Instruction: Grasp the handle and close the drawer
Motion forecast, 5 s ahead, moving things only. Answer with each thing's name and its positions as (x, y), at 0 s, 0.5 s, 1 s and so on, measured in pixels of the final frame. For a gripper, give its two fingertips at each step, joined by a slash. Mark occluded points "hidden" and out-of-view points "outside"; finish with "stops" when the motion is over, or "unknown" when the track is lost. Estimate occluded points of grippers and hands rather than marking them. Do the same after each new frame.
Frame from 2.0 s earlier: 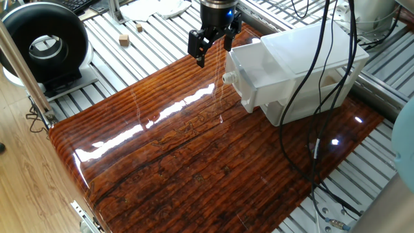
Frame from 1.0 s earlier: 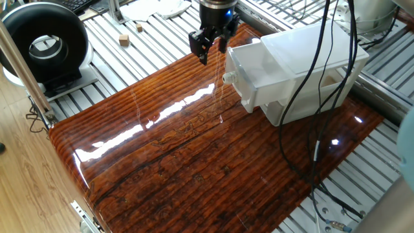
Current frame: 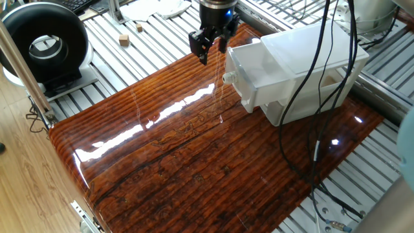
gripper: (211, 57)/(211, 57) (206, 57)/(206, 56) (208, 65)/(210, 62) (215, 68)/(215, 60) (220, 81)/(221, 72) (224, 84)/(224, 73) (225, 81)/(224, 68) (228, 82)/(225, 69) (231, 87)/(228, 73) (231, 84)/(227, 70) (230, 83)/(226, 70)

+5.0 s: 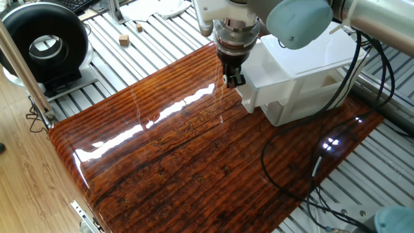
white plastic drawer with white knob: (272, 69) (273, 69) (274, 69) (274, 69) (274, 69) (276, 68) (286, 64) (291, 63) (296, 61) (301, 60) (303, 60)
gripper: (231, 86)/(227, 73) (232, 84)/(228, 73) (233, 84)/(229, 73) (235, 84)/(231, 73) (238, 84)/(234, 72) (242, 80)/(237, 69) (245, 77)/(241, 67) (248, 78)/(244, 67) (254, 78)/(249, 68) (258, 78)/(254, 68) (262, 77)/(257, 67)

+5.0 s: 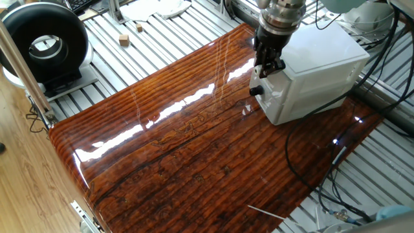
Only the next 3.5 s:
gripper: (262, 77)/(257, 67) (265, 77)/(260, 65) (268, 79)/(260, 63) (267, 79)/(259, 63) (265, 70)/(257, 55) (250, 56)/(246, 48) (226, 48)/(226, 45) (207, 45)/(207, 43)

